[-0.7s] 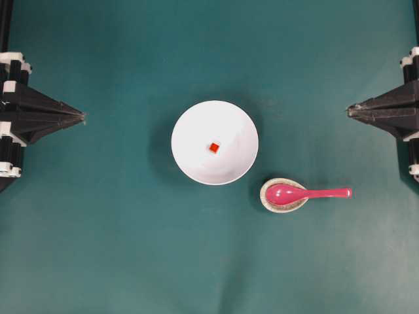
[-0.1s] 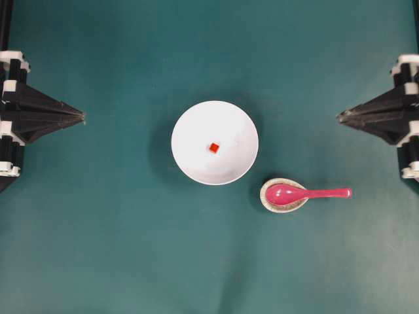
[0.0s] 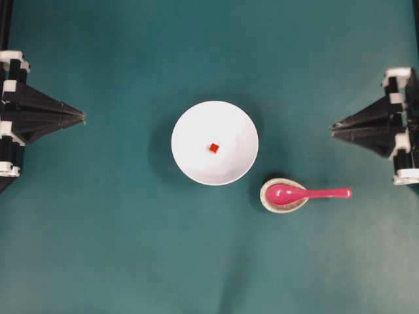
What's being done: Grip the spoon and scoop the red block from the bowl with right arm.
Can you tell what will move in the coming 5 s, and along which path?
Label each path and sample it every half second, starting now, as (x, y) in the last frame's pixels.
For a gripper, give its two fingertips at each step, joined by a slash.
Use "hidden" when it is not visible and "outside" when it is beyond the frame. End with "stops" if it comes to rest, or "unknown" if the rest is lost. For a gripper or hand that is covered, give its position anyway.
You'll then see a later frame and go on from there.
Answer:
pink spoon: (303, 194) (303, 194) (303, 194) (302, 194) (300, 194) (300, 194) (284, 191) (265, 176) (248, 156) (237, 142) (233, 141)
robot's left gripper: (77, 114)/(77, 121) (79, 110)/(79, 117) (86, 110)/(86, 116) (86, 109)/(86, 116) (87, 110)/(87, 117) (88, 111)/(87, 118) (88, 112)/(88, 118) (88, 112)/(88, 119) (90, 115)/(89, 121) (90, 115)/(89, 122) (90, 118)/(89, 125)
robot's right gripper: (337, 147)/(335, 121) (346, 181)/(340, 150) (346, 200)/(340, 171) (339, 210)/(334, 180) (336, 210)/(331, 181) (335, 208)/(331, 184) (325, 213)/(320, 189) (296, 188)/(295, 163) (283, 148)/(287, 126) (262, 144)/(266, 122) (261, 147)/(265, 125)

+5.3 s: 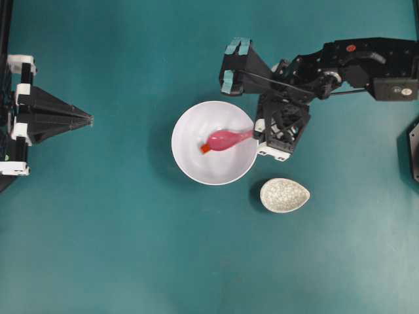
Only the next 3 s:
pink spoon: (227, 139) (217, 151) (209, 150) (206, 148) (219, 134) (226, 126) (233, 118)
small red block: (205, 148) (194, 158) (187, 154) (191, 148) (202, 133) (207, 125) (212, 117)
robot's right gripper: (252, 146)/(256, 125) (242, 158)/(245, 136) (235, 157)/(239, 135) (231, 156)/(235, 134) (250, 145)/(254, 123) (274, 131)/(276, 105) (276, 130)/(277, 104)

